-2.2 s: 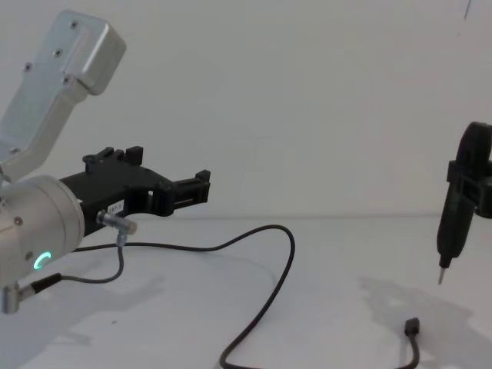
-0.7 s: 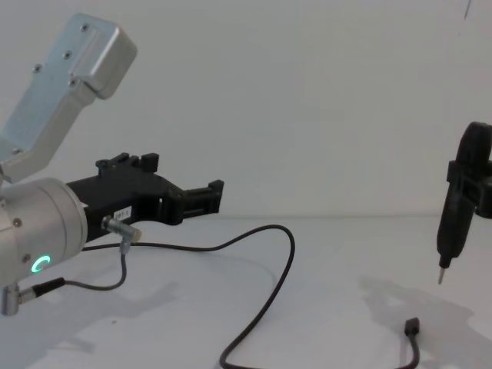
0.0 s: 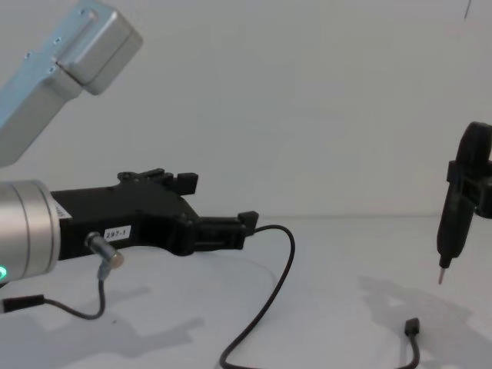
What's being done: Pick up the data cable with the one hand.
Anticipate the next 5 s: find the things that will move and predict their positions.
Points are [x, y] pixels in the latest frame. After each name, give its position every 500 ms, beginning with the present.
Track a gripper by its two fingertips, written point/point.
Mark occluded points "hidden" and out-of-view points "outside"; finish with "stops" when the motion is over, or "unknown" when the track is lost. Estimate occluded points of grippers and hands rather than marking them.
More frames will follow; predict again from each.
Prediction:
black data cable: [275, 293] [275, 293] [275, 293] [275, 293] [275, 293] [276, 292] [277, 292] [277, 291] [278, 289] [281, 282] [285, 273]
black voltage tester pen: [462, 196] [462, 196] [462, 196] [462, 196] [462, 196] [462, 196] [462, 196] [462, 196] [463, 182] [463, 176] [463, 173]
left gripper: [193, 183]/[254, 220] [236, 204]/[295, 258] [258, 253]/[312, 322] [270, 295]/[319, 363] [284, 318]/[324, 367] [294, 335]/[322, 367] [300, 350]/[309, 364] [301, 353]/[306, 363] [301, 341]/[306, 351] [305, 305]/[309, 315] [309, 264]/[312, 274]
right gripper: [452, 172]/[470, 166] [452, 172]/[470, 166] [452, 172]/[470, 166] [452, 172]/[470, 166] [452, 172]/[470, 166] [452, 172]/[470, 166] [452, 172]/[470, 166] [452, 172]/[470, 166] [455, 158]/[474, 153] [456, 152]/[474, 147] [456, 148]/[474, 144]

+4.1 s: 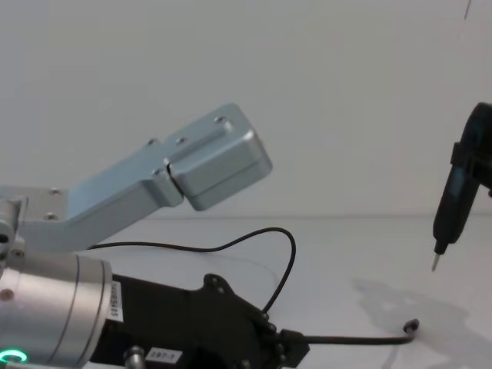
black data cable: [278, 288] [282, 280] [285, 272] [281, 261] [228, 244] [211, 229] [198, 217] [192, 213] stops
black voltage tester pen: [464, 179] [463, 176] [462, 173] [463, 171] [464, 172] [460, 181] [460, 188] [451, 200] [421, 219] [400, 221] [389, 216]
left gripper: [301, 338]/[306, 348] [306, 297]/[310, 307] [310, 256]/[313, 266] [304, 213]/[307, 224] [254, 140]/[253, 151] [223, 103]/[221, 115] [199, 77]/[196, 89] [188, 69]/[185, 81] [185, 67]/[182, 79] stops
right gripper: [456, 155]/[474, 150] [456, 151]/[474, 147] [456, 147]/[474, 143] [457, 145]/[475, 141] [461, 143]/[479, 141] [461, 149]/[479, 147] [465, 153]/[483, 151] [461, 162]/[478, 159] [432, 180]/[449, 174] [409, 180]/[427, 174] [398, 174]/[417, 168]

